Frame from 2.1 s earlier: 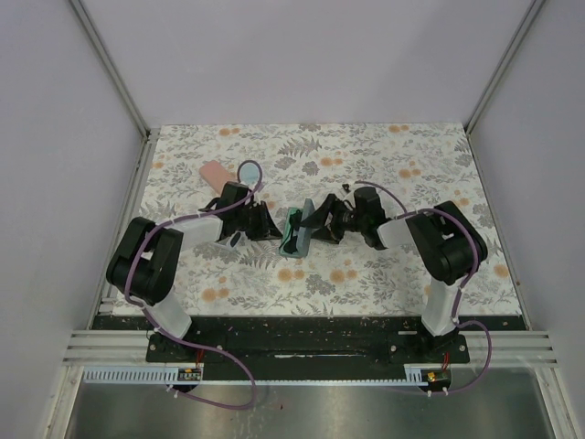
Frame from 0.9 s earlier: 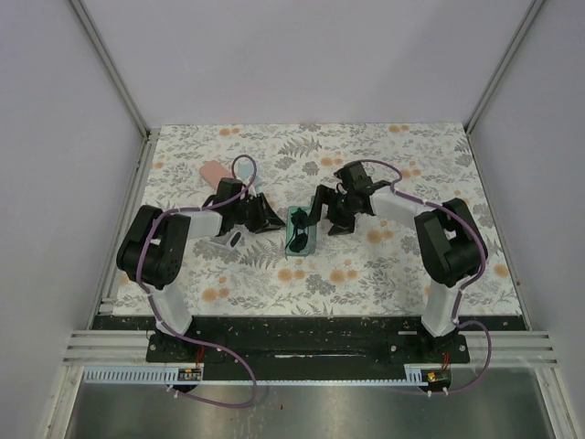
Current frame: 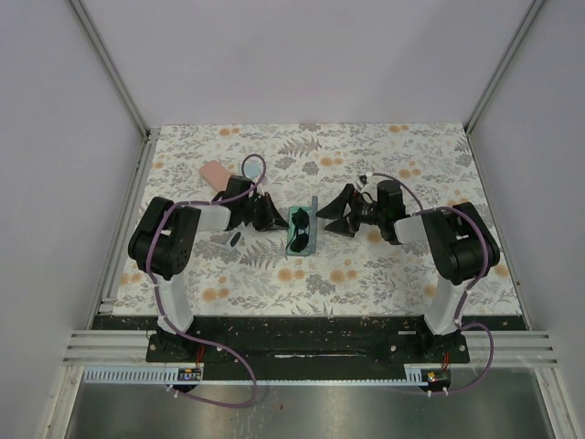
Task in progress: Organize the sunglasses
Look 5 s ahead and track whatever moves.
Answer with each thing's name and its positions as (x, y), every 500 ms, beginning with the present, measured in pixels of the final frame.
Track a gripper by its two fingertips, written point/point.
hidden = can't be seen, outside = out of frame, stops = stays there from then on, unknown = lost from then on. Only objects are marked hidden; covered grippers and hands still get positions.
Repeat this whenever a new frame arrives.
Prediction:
robot's left gripper: (288, 226)/(288, 226) (288, 226)/(288, 226) (289, 226)/(289, 226) (286, 223)/(286, 223) (283, 220)/(283, 220) (284, 220)/(284, 220) (277, 220)/(283, 217) (270, 218)/(273, 217) (263, 221)/(265, 220) (259, 228)/(264, 226) (259, 238)/(264, 236)
robot's right gripper: (317, 214)/(325, 227) (315, 220)/(320, 231) (313, 220)/(317, 230) (306, 219)/(311, 226) (296, 217)/(305, 222) (284, 217)/(298, 220) (290, 221)/(307, 223) (297, 221)/(298, 221) (286, 227)/(286, 227) (288, 223)/(316, 220) (287, 224)/(314, 222)

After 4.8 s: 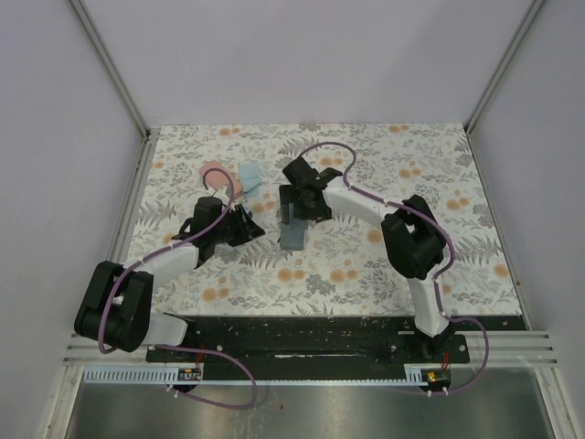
gray-blue glasses case: (293, 225) (294, 225) (301, 220) (340, 196) (367, 182) stops
pink glasses case: (221, 180) (221, 180) (221, 180) (221, 180) (221, 180) (221, 180) (221, 180) (222, 181) (235, 189) (270, 205) (279, 212)
robot's left gripper: (258, 233)/(263, 231) (262, 244)/(268, 241) (256, 226)/(262, 224) (244, 233)/(251, 231) (220, 237)/(242, 227) (205, 215)/(225, 196) (202, 172)/(223, 154) (200, 152)/(217, 138) (217, 178)/(227, 167) (247, 193)/(261, 186) (262, 193)/(276, 188)
robot's right gripper: (288, 223)/(316, 221) (283, 223)/(311, 222) (285, 223)/(307, 225) (352, 183)/(365, 200) (360, 164)/(374, 188) (358, 188)/(380, 203) (352, 199)/(374, 209) (349, 201)/(370, 211) (349, 202)/(371, 211) (349, 206)/(370, 215) (347, 211)/(367, 220)

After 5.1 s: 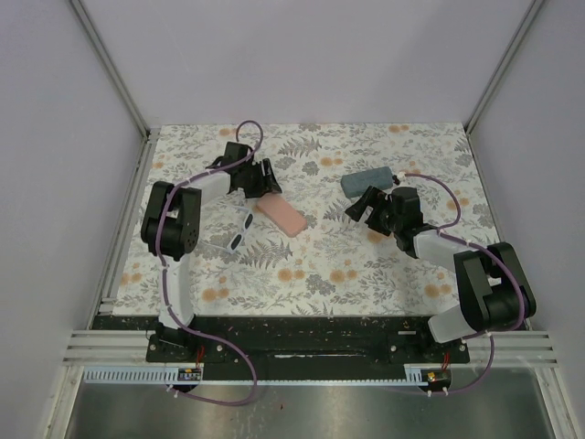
pink glasses case: (282, 214) (304, 242) (317, 245) (334, 242) (333, 242) (332, 243) (335, 244) (341, 246) (344, 247) (344, 247) (335, 236)
robot's left gripper: (268, 196)/(281, 192) (284, 227)/(298, 224) (286, 256)/(300, 254) (312, 267)/(327, 268) (310, 221)/(335, 235) (312, 233)/(333, 252) (315, 242)/(331, 257) (328, 253)/(348, 260) (282, 231)/(299, 230) (270, 233)/(288, 231) (267, 234)/(284, 232)
robot's right gripper: (346, 211)/(366, 220) (345, 211)/(365, 221) (345, 211)/(365, 220) (354, 208)/(376, 217) (367, 205)/(390, 216) (367, 206)/(390, 217) (367, 207)/(389, 218) (367, 201)/(390, 218) (331, 233)/(359, 241) (329, 247)/(356, 250) (332, 247)/(355, 250)

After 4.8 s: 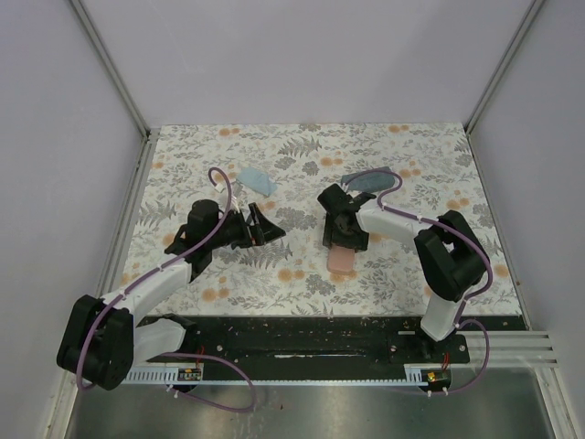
pink glasses case: (344, 247) (325, 222) (304, 195) (297, 192) (295, 197) (294, 202) (296, 205) (303, 212) (306, 225) (310, 216) (312, 209)
robot's left gripper: (267, 234)/(284, 232) (268, 234)/(283, 230) (282, 221)/(279, 212) (295, 215)/(289, 206) (294, 213)/(288, 205) (296, 211)/(290, 203) (296, 212)/(292, 205) (295, 221)/(300, 215) (291, 235)/(304, 232) (294, 214)/(300, 210) (295, 213)/(299, 209)
robot's right gripper: (332, 247)/(355, 250) (317, 232)/(340, 236) (299, 191)/(312, 195) (295, 195)/(300, 199) (293, 202)/(298, 209) (293, 204)/(297, 210) (293, 205)/(299, 211) (302, 213)/(317, 218) (311, 225)/(334, 230) (324, 224)/(332, 229) (322, 217)/(322, 219)

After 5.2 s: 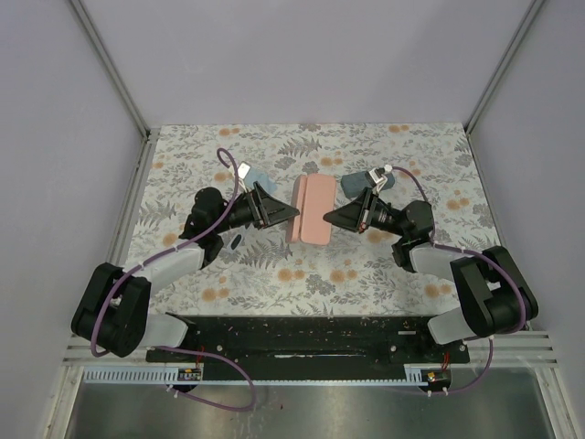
pink glasses case: (312, 209) (322, 212) (321, 220) (320, 229) (325, 232) (323, 233) (323, 233) (323, 233) (322, 231) (318, 227) (310, 215)
light blue cleaning cloth: (257, 181) (257, 181) (257, 181) (257, 181) (257, 181) (259, 182) (269, 187) (269, 210) (287, 246) (286, 269) (308, 273)
robot's left gripper: (294, 215)/(299, 211) (255, 209)/(271, 201) (224, 209)/(249, 196) (226, 192)/(247, 180) (236, 183)/(249, 176) (244, 177)/(246, 176) (260, 184)/(260, 184) (272, 193)/(272, 193) (284, 243)/(284, 243) (284, 262)/(284, 262) (295, 266)/(295, 266)
robot's right gripper: (323, 217)/(323, 217) (322, 214)/(323, 215) (318, 226)/(321, 226) (297, 232)/(314, 232) (299, 217)/(316, 218) (311, 214)/(326, 215) (317, 214)/(331, 215) (322, 218)/(337, 220) (333, 228)/(351, 230) (333, 224)/(336, 224) (310, 196)/(326, 199)

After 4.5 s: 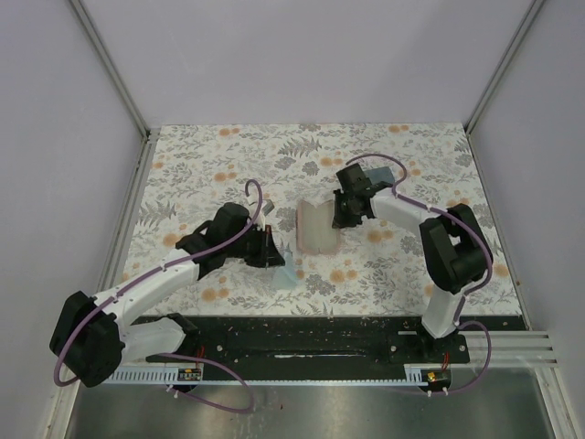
pink glasses case: (318, 228) (311, 216) (304, 206) stops
light blue cleaning cloth: (285, 269) (307, 272) (320, 271) (311, 262) (311, 262) (311, 262) (311, 264) (311, 270) (307, 270) stops
robot's left gripper: (284, 262)/(284, 262) (294, 265)/(294, 265) (314, 254)/(314, 254) (284, 250)/(296, 251) (291, 259)/(298, 259) (263, 237)/(269, 236) (259, 241)/(265, 240) (272, 253)/(279, 252) (277, 253)/(290, 252) (294, 254)/(301, 252) (298, 252)/(298, 252)
robot's right gripper: (334, 226)/(337, 226) (309, 196)/(325, 199) (349, 194)/(370, 200) (341, 238)/(354, 241) (319, 251)/(330, 253) (300, 276)/(308, 275) (302, 276)/(302, 276) stops

